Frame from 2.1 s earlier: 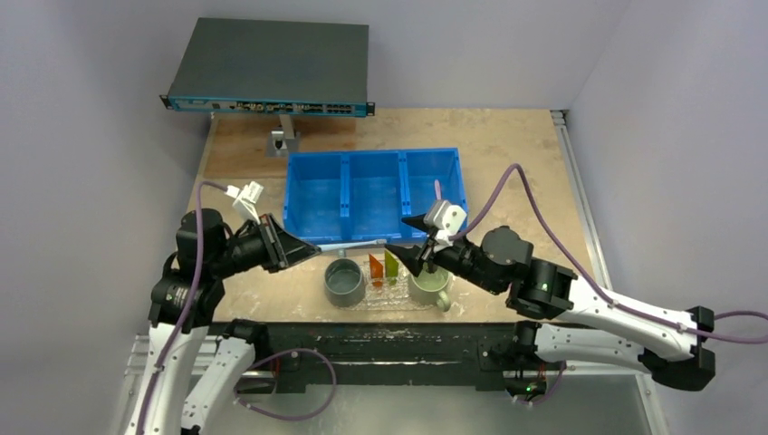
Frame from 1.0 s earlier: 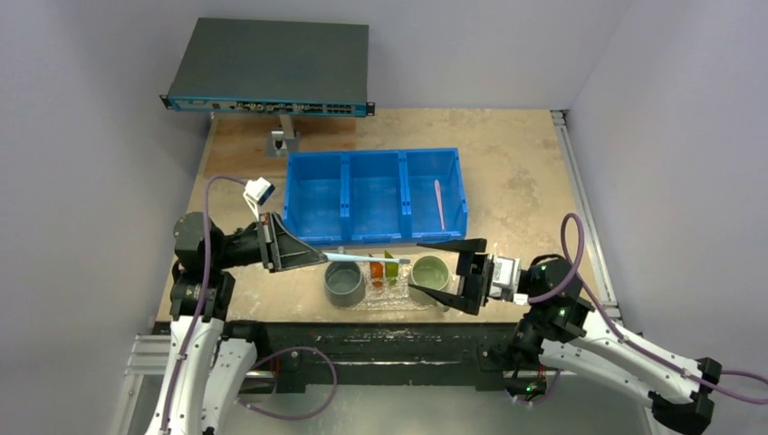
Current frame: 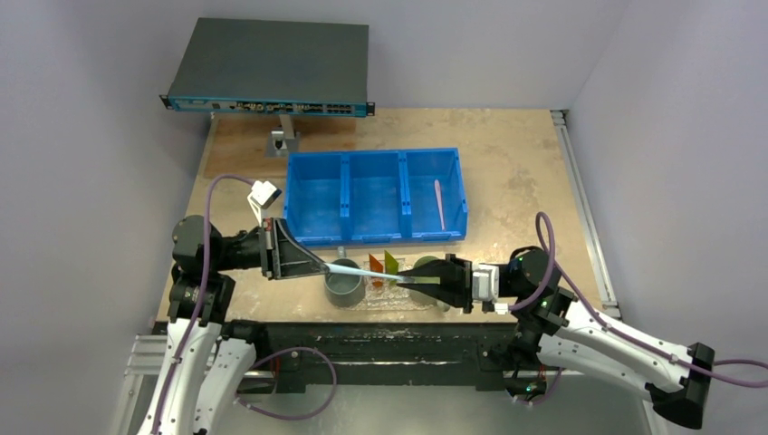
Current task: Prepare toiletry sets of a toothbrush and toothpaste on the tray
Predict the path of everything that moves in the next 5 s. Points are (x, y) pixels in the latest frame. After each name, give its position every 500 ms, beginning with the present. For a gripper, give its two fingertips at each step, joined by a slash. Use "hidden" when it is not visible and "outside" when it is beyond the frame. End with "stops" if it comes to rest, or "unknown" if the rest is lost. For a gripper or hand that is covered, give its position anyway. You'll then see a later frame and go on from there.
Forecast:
light blue toothbrush: (368, 273) (367, 277) (375, 273) (386, 270) (402, 274) (406, 278) (409, 281) (409, 284) stops
robot's left gripper: (328, 267)/(328, 267) (328, 269)/(328, 271) (315, 262)/(324, 265) (292, 261)/(311, 264) (291, 264)/(311, 268) stops
robot's right gripper: (396, 283)/(397, 275) (396, 279)/(396, 276) (393, 264)/(393, 261) (406, 258)/(407, 255) (432, 268)/(434, 266) (436, 270)/(438, 269) (427, 275)/(429, 274) (416, 275)/(418, 274) (407, 279)/(409, 278) stops

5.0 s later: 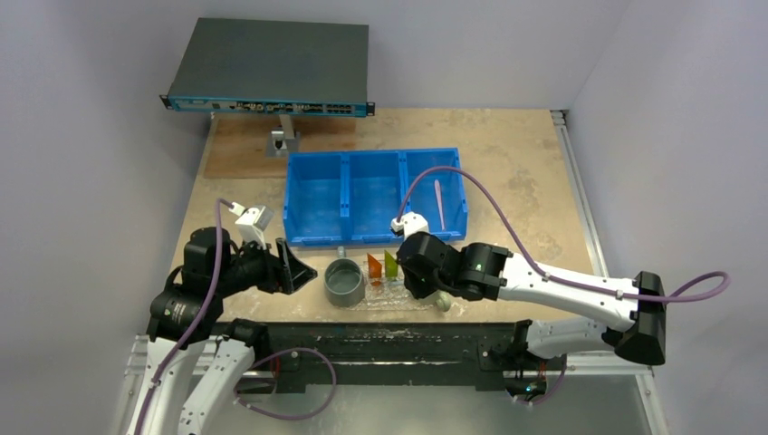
robot's right gripper: (407, 282)/(409, 281) (406, 284)/(412, 280) (409, 268)/(420, 263) (417, 237)/(430, 232) (424, 215)/(437, 211) (429, 205)/(442, 202) (434, 202)/(444, 200) (434, 205)/(445, 203) (432, 205)/(436, 205) (435, 205)/(436, 205) (440, 188)/(440, 188)

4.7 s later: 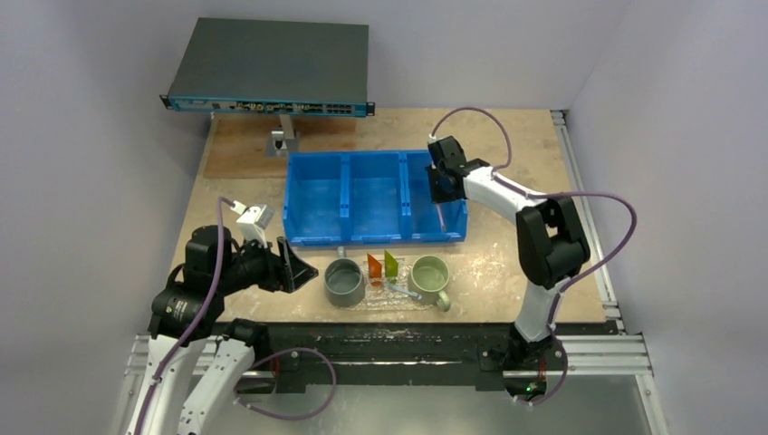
pink toothbrush: (437, 205) (426, 201) (416, 196) (380, 214) (346, 228) (321, 238) (311, 235) (311, 235) (315, 238) (325, 246) (334, 259)
robot's left gripper: (296, 266)/(316, 270) (298, 266)/(318, 271) (307, 267)/(324, 272) (320, 268)/(329, 277) (325, 266)/(329, 279) (326, 268)/(325, 283) (325, 275)/(323, 287) (324, 282)/(324, 284) (325, 287)/(324, 289) (327, 292)/(327, 293) (328, 306)/(329, 307)
robot's right gripper: (438, 199)/(438, 199) (440, 185)/(440, 185) (418, 191)/(418, 191) (380, 210)/(380, 210) (343, 222)/(343, 222) (317, 239)/(317, 239) (309, 231)/(309, 231) (308, 230)/(308, 230) (334, 241)/(338, 226) (353, 244)/(361, 214) (349, 274)/(345, 240)

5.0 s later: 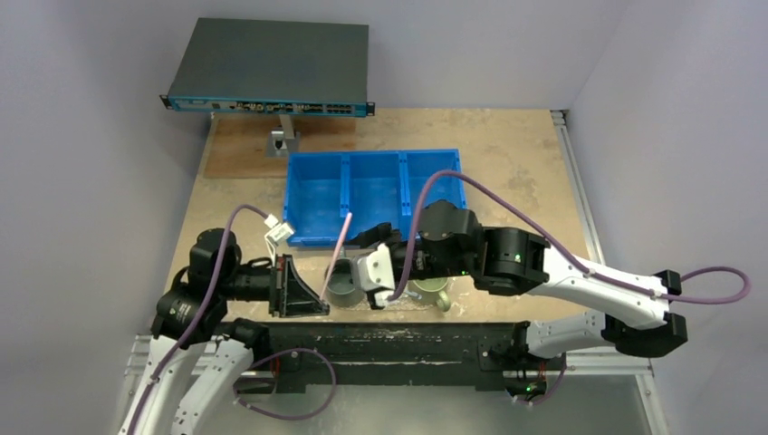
pink toothbrush: (335, 261) (337, 282) (337, 295) (339, 304) (349, 300) (359, 292) (359, 289) (355, 288) stops
robot's left gripper: (329, 307)/(329, 308) (329, 325)/(329, 326) (328, 332)/(328, 333) (326, 333)/(327, 335) (324, 314)/(328, 321) (321, 289)/(325, 296) (317, 275)/(322, 280) (310, 267)/(316, 270) stops
robot's right gripper: (349, 277)/(343, 243) (348, 286)/(334, 260) (356, 281)/(346, 267) (359, 282)/(359, 281) (368, 281)/(368, 281) (367, 282)/(366, 281) (357, 278)/(358, 277) (355, 283)/(355, 283) (354, 283)/(354, 282) (353, 286)/(354, 282) (361, 290)/(372, 267)

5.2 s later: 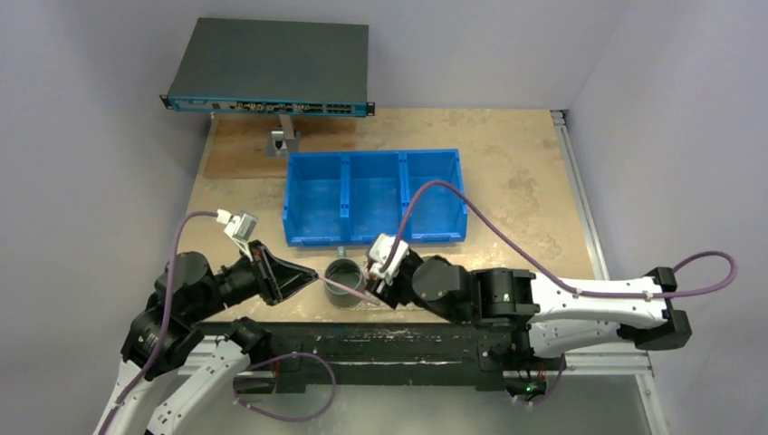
pink toothbrush: (348, 290) (347, 290) (357, 290) (368, 281) (372, 279) (371, 280) (371, 284) hidden hidden hidden hidden
robot's left gripper: (315, 272)/(317, 273) (314, 269)/(316, 271) (345, 274)/(348, 276) (361, 268)/(364, 270) (357, 267)/(361, 269) (359, 273)/(362, 275) (366, 278)/(369, 280) (369, 281)/(372, 283) (372, 282)/(375, 284) (372, 284)/(375, 286) (368, 288)/(373, 291)
robot's right gripper: (367, 277)/(380, 255) (379, 244)/(396, 228) (391, 234)/(409, 219) (399, 233)/(419, 219) (401, 232)/(420, 219) (400, 233)/(420, 220) (400, 234)/(420, 221) (401, 236)/(420, 223) (401, 237)/(421, 224) stops

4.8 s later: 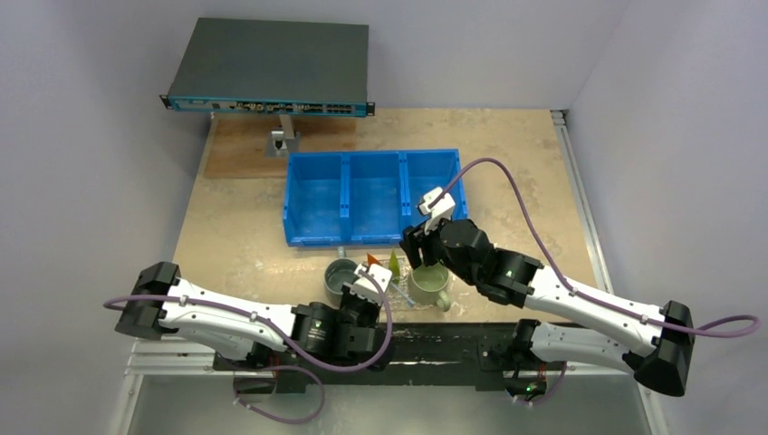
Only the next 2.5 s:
robot's left gripper: (371, 287)/(374, 289) (367, 287)/(377, 292) (362, 275)/(382, 287) (331, 234)/(361, 248) (269, 201)/(304, 206) (245, 211)/(278, 212)
robot's right gripper: (401, 241)/(422, 227) (401, 243)/(423, 229) (400, 242)/(425, 225) (420, 200)/(449, 188) (465, 172)/(496, 167) (483, 184)/(521, 175)

